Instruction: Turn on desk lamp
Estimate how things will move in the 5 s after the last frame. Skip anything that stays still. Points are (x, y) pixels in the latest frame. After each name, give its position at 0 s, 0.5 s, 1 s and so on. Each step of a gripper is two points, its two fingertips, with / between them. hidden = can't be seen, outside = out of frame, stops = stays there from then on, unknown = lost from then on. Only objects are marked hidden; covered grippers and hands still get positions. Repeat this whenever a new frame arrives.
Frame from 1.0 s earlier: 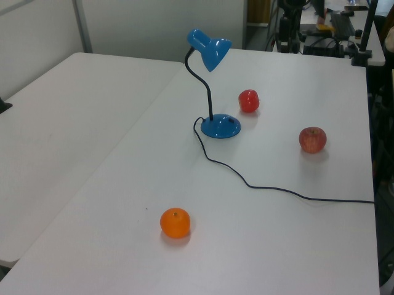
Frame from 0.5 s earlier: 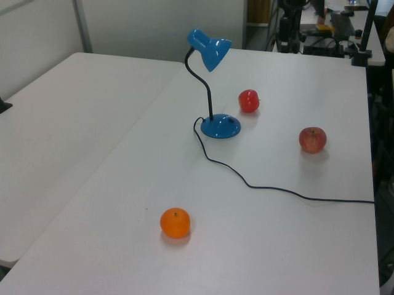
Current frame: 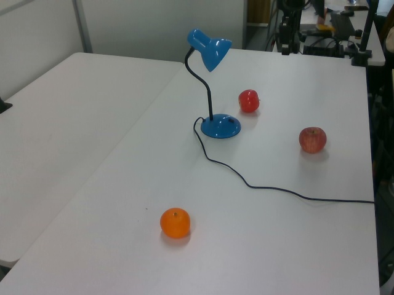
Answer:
gripper: (291, 46)/(287, 55) (289, 53)/(289, 53) (287, 68)/(287, 68) (268, 95)/(268, 95) (249, 109)/(249, 109) (235, 114)/(235, 114) (233, 116)/(233, 116) (231, 118)/(231, 118) stops

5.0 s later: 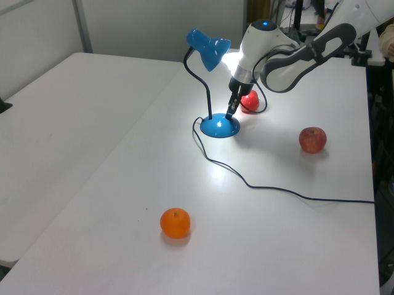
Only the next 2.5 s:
gripper: (228, 118)/(228, 118) (227, 118)/(227, 118) (248, 112)/(248, 112) (274, 83)/(274, 83) (294, 50)/(294, 51) (296, 44)/(291, 52)

